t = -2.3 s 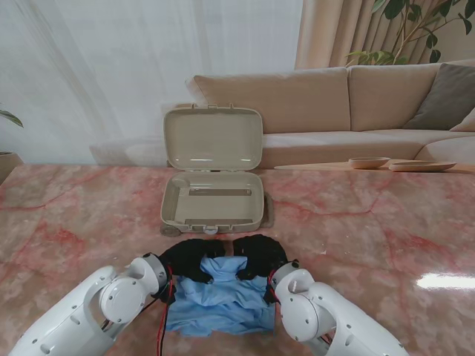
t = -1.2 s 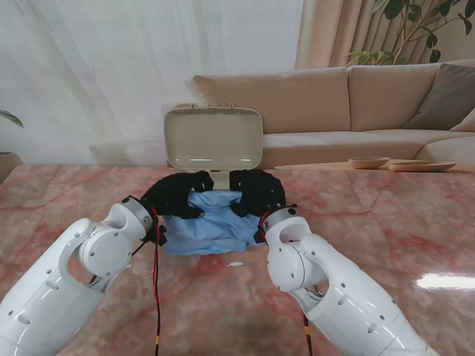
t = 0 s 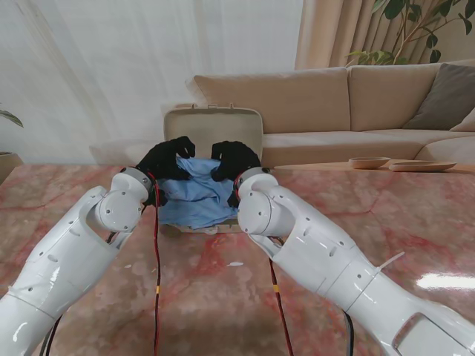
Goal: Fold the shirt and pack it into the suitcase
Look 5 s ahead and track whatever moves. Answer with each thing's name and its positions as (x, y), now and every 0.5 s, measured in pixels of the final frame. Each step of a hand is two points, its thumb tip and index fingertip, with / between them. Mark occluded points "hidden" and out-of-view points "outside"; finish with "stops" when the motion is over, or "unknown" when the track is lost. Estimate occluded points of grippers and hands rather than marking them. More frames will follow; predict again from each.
light blue shirt: (199, 193) (202, 197) (204, 198) (206, 199) (208, 199) (210, 199) (211, 199) stops
left robot hand: (189, 177)/(193, 155) (193, 185)/(196, 165) (195, 189)/(199, 169) (198, 191)/(202, 171) (200, 189)/(203, 171) (202, 187)/(204, 170) (202, 186)/(204, 168) (203, 185)/(203, 165) (205, 195)/(206, 177) (207, 206)/(209, 190) (202, 202)/(203, 185)
right robot hand: (212, 175)/(214, 157) (214, 185)/(215, 167) (216, 188)/(216, 170) (217, 189)/(219, 172) (217, 190)/(221, 170) (216, 190)/(222, 169) (216, 188)/(224, 167) (217, 186)/(226, 164) (215, 198)/(222, 179) (215, 211)/(220, 193) (217, 205)/(223, 187)

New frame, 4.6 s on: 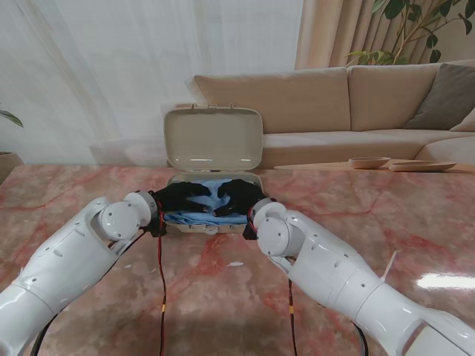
light blue shirt: (212, 202) (212, 202) (213, 202) (213, 202) (213, 202) (214, 202) (217, 203) (220, 209) (221, 219) (222, 227) (222, 232)
small beige suitcase: (214, 170) (214, 170) (214, 170) (214, 170) (214, 170) (215, 170) (217, 171) (219, 176) (222, 184) (223, 192) (223, 197)
left robot hand: (207, 209)/(210, 194) (200, 200)/(201, 182) (168, 202)/(164, 189) (161, 208)/(156, 198) (165, 213)/(160, 204) (171, 215)/(164, 206) (174, 218)/(166, 208) (175, 225)/(167, 212) (174, 235)/(167, 219) (174, 244)/(168, 226) (174, 250)/(167, 232)
right robot hand: (215, 214)/(220, 196) (217, 202)/(224, 184) (239, 191)/(251, 180) (251, 195)/(264, 187) (253, 201)/(265, 193) (252, 206)/(265, 196) (253, 214)/(266, 200) (254, 225)/(269, 207) (256, 239)/(272, 218) (258, 252)/(274, 229) (260, 260)/(276, 237)

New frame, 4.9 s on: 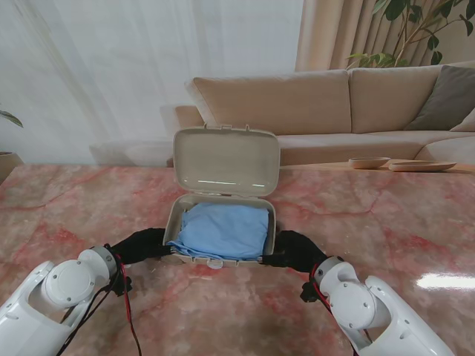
small beige suitcase: (223, 197) (222, 198) (222, 199) (222, 199) (222, 199) (222, 199) (222, 199) (221, 202) (221, 206) (220, 210) (220, 212)
left robot hand: (174, 250)/(168, 231) (172, 252)/(166, 234) (165, 250)/(164, 235) (155, 247)/(151, 231) (152, 245)/(147, 229) (154, 246)/(149, 231) (156, 247)/(150, 232) (156, 246)/(150, 231) (155, 248)/(149, 233) (154, 250)/(148, 235) (153, 252)/(147, 237)
right robot hand: (259, 260)/(275, 236) (263, 261)/(277, 240) (270, 253)/(280, 241) (285, 212)/(295, 200) (284, 173)/(294, 161) (273, 159)/(283, 150) (265, 159)/(278, 150) (265, 161)/(278, 151) (267, 170)/(277, 155) (269, 178)/(277, 162) (273, 187)/(279, 172)

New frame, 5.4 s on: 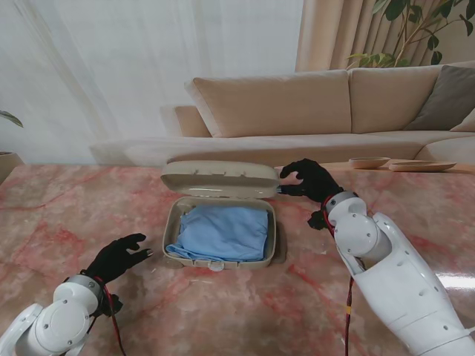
small beige suitcase: (220, 214) (220, 222) (220, 231) stops
left robot hand: (152, 252)/(145, 237) (145, 254)/(139, 238) (141, 254)/(135, 238) (143, 251)/(140, 235) (148, 245)/(148, 228) (169, 236)/(173, 220) (191, 252)/(201, 239) (193, 267)/(205, 259) (195, 283)/(207, 276) (201, 289)/(211, 280) (204, 289)/(213, 278)
right robot hand: (278, 190)/(281, 176) (280, 197)/(283, 182) (278, 206)/(280, 191) (267, 215)/(265, 199) (255, 220)/(241, 209) (241, 224)/(228, 213) (230, 230)/(223, 217) (225, 235)/(220, 223) stops

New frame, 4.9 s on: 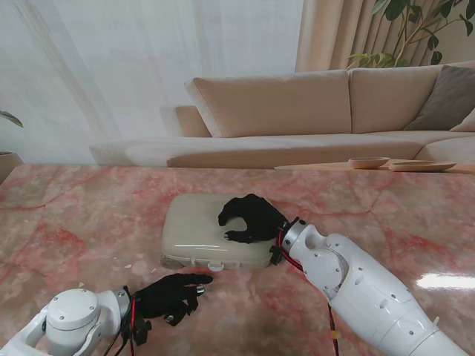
left robot hand: (203, 290)/(212, 279) (205, 284)/(214, 274) (206, 279)/(216, 271) (205, 281)/(216, 272) (204, 281)/(219, 270) (206, 279)/(221, 270) (206, 275)/(221, 267) (205, 270)/(221, 263) (198, 260)/(214, 248) (177, 232)/(189, 220) (157, 208)/(163, 197)
right robot hand: (225, 236)/(221, 225) (225, 236)/(220, 225) (224, 236)/(220, 225) (224, 236)/(220, 225) (223, 235)/(220, 225) (223, 235)/(220, 224) (223, 235)/(220, 224) (224, 234)/(221, 223) (227, 231)/(226, 220) (240, 204)/(241, 193) (269, 191)/(272, 179)

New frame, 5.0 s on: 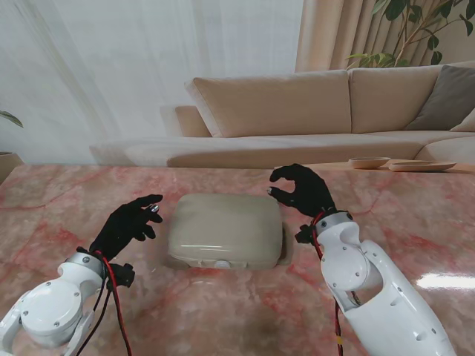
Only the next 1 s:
left robot hand: (157, 208)/(163, 197) (157, 203)/(160, 192) (156, 197)/(157, 187)
right robot hand: (269, 191)/(272, 179) (285, 188)/(288, 180) (301, 186)/(305, 181)

